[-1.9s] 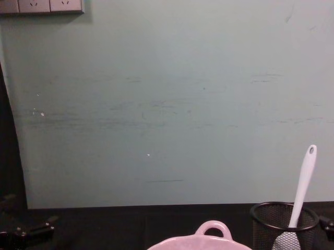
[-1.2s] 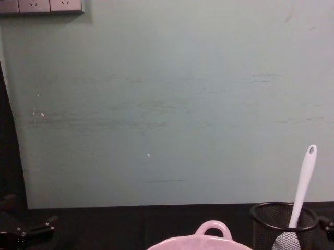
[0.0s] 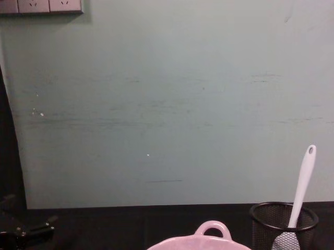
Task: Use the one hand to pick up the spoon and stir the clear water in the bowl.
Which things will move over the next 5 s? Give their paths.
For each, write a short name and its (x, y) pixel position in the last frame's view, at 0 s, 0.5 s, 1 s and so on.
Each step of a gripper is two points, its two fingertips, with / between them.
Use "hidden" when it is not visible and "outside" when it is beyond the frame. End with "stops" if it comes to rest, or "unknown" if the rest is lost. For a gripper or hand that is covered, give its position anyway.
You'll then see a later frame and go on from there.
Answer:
white silicone spatula: (296, 213) (296, 213) (296, 213) (296, 213) (296, 211) (292, 197) (287, 162) (284, 125) (284, 126) (283, 128) (213, 144)
robot's right gripper: outside (311, 171)/outside (291, 151)/(311, 175) (291, 156)/(307, 173) (296, 165)/(303, 171) (296, 154)/(300, 155) (283, 102)/(287, 102) (281, 76)/(285, 76) (281, 78)/(285, 77) (281, 79)/(284, 79) (205, 96)/(209, 95)

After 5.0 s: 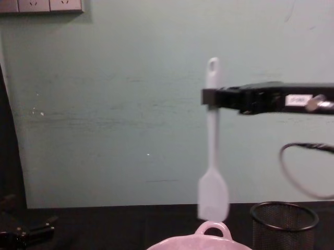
white silicone spatula: (213, 144) (184, 194) (177, 208) (201, 204) (204, 210) (178, 218) (181, 214) (191, 211) (170, 219) (167, 216) (188, 207)
robot's right gripper: (205, 96)/(209, 95) (175, 150)/(179, 148) (159, 169)/(164, 167) (189, 161)/(193, 160) (207, 163)/(211, 161) (164, 178)/(169, 176) (162, 171)/(166, 169) (201, 165)/(206, 163) (173, 176)/(178, 174) (148, 172)/(153, 170) (183, 161)/(187, 159)

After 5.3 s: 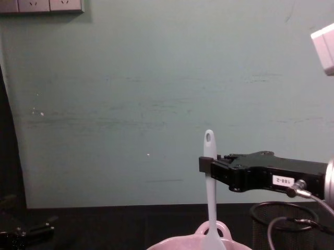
white silicone spatula: (211, 204) (183, 217) (173, 214) (204, 204) (194, 217) (180, 223) (198, 214) (207, 213) (185, 220) (173, 214) (204, 205)
robot's right gripper: (203, 163)/(208, 161) (176, 176)/(181, 174) (154, 171)/(159, 168) (197, 161)/(202, 159) (193, 175)/(198, 173) (162, 179)/(167, 176) (189, 168)/(193, 166) (209, 169)/(213, 166) (158, 183)/(163, 180) (162, 171)/(167, 168) (203, 161)/(207, 159)

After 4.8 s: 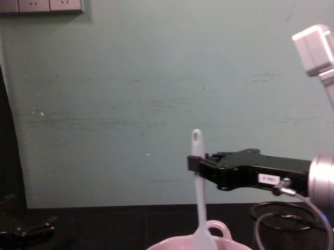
white silicone spatula: (201, 204) (208, 208) (162, 222) (171, 210) (209, 202) (168, 218) (164, 188) (185, 147) (218, 132) (253, 134) (279, 149)
robot's right gripper: (192, 161)/(196, 159) (199, 165)/(203, 162) (152, 177)/(156, 174) (162, 166)/(166, 163) (201, 160)/(205, 158) (160, 176)/(165, 173) (146, 146)/(151, 144) (179, 90)/(184, 88) (214, 71)/(218, 70) (257, 74)/(261, 73) (275, 101)/(279, 101)

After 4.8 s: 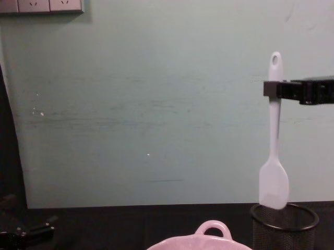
white silicone spatula: (274, 135) (286, 170) (288, 194) (293, 206) (298, 210) (302, 214) stops
robot's right gripper: (268, 88)/(272, 87) (281, 121)/(285, 121) (285, 149)/(289, 149) (293, 164)/(296, 165) (301, 163)/(305, 165) (299, 162)/(313, 169) (308, 171)/(333, 180) outside outside stops

